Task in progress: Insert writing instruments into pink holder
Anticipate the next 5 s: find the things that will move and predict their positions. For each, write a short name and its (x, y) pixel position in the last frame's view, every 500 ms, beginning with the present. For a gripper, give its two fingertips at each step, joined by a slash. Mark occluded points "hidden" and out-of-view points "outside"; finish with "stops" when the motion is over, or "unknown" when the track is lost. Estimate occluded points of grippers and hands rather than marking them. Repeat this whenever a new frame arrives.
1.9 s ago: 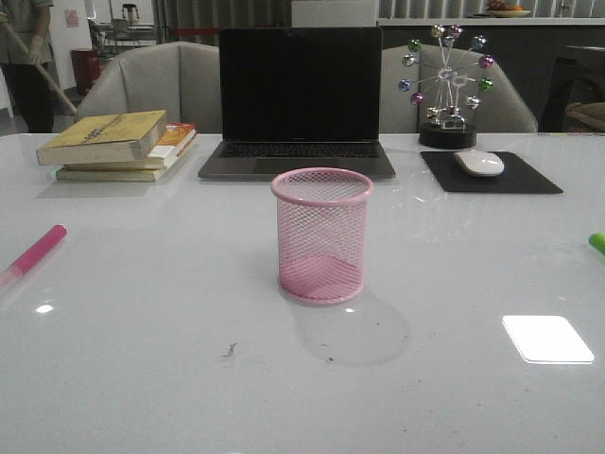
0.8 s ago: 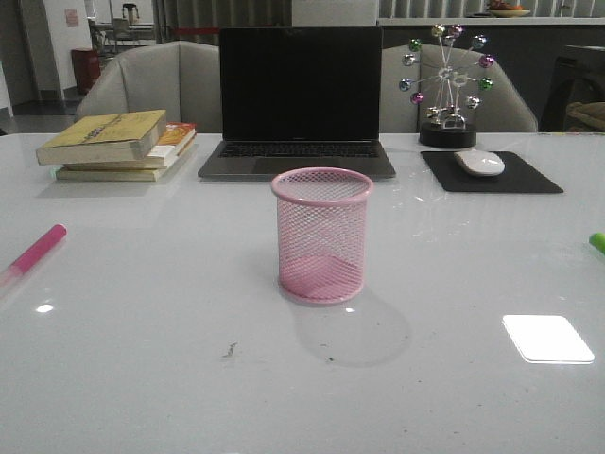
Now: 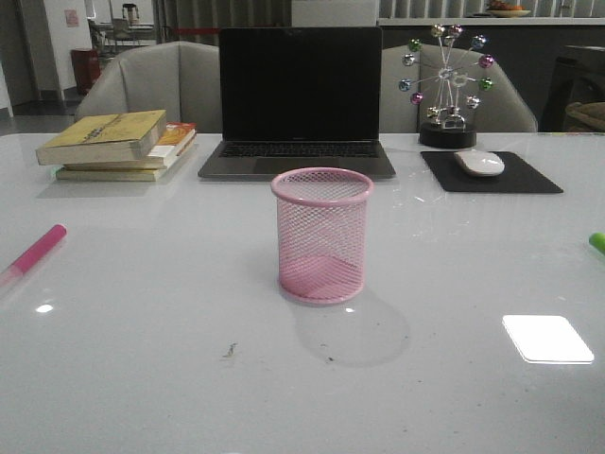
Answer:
green marker pen: (598, 243) (598, 243) (598, 243) (598, 243) hidden hidden (576, 163) (408, 129) (319, 150) (316, 190) (315, 215)
robot's right gripper: outside outside outside outside (597, 253)/outside (603, 264)/outside (558, 160)/(588, 161) (349, 51)/(378, 52) (292, 102)/(320, 100) (279, 126)/(327, 121) outside

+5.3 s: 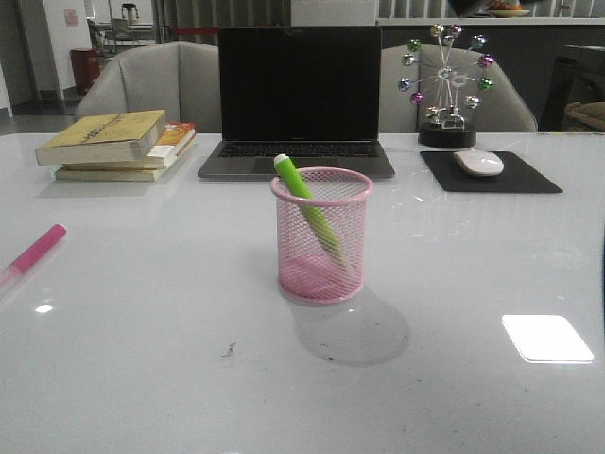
pink marker pen: (30, 256) (30, 256) (30, 256) (30, 256) (30, 256) (30, 256) (39, 188) (49, 102) (93, 68) (190, 117) (286, 166)
robot's left gripper: outside outside outside outside/(48, 211) (26, 223)/(70, 228) (28, 243)/(69, 246) (34, 245)/(54, 247) (50, 106)/(71, 106) outside outside (366, 106)/(387, 106)
robot's right gripper: (463, 2)/outside outside (588, 152)/outside stops

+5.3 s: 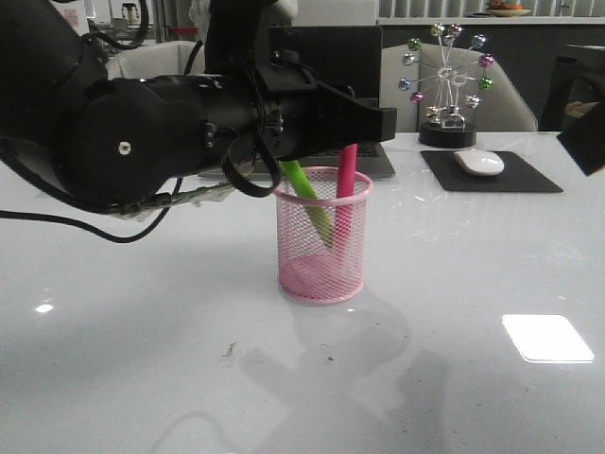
pink marker pen: (345, 197) (333, 216) stops
robot's left gripper: (362, 120)/(394, 122) (322, 69)/(365, 72) (56, 4)/(95, 11) outside outside outside outside outside outside stops
robot's right gripper: (587, 150)/outside (587, 150)/outside (587, 150)/outside (587, 150)/outside outside outside outside outside outside outside outside

